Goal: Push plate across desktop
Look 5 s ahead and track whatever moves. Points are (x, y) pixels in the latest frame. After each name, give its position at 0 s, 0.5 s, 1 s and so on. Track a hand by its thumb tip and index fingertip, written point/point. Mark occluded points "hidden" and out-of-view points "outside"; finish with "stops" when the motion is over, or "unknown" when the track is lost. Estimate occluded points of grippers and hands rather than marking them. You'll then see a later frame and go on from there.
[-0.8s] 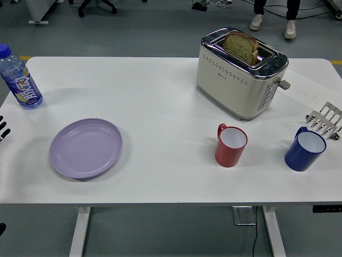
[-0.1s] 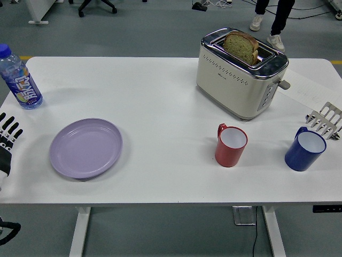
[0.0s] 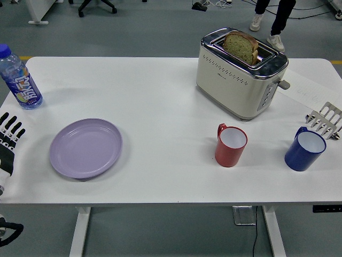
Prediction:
purple round plate: (86, 148) (86, 148) (86, 148) (86, 148) (89, 148) (96, 147) (104, 146) (112, 146) (121, 147) (135, 149) (149, 152)
black and white robot hand: (0, 120)/(7, 113) (11, 121)/(19, 114) (21, 123)/(29, 116) (28, 124)/(35, 117) (35, 123)/(41, 115) (41, 121)/(48, 113) (50, 120)/(57, 112) (59, 120)/(65, 112) (69, 120)/(75, 112) (85, 120)/(92, 112) (102, 120)/(109, 112)

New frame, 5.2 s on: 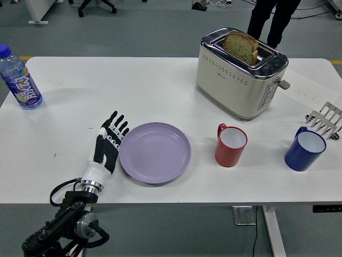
purple round plate: (155, 153) (167, 158) stops
black and white robot hand: (108, 120)/(116, 111) (121, 122)/(129, 113) (113, 118)/(122, 109) (77, 106)/(90, 99) (43, 104)/(59, 100) outside outside outside outside outside outside

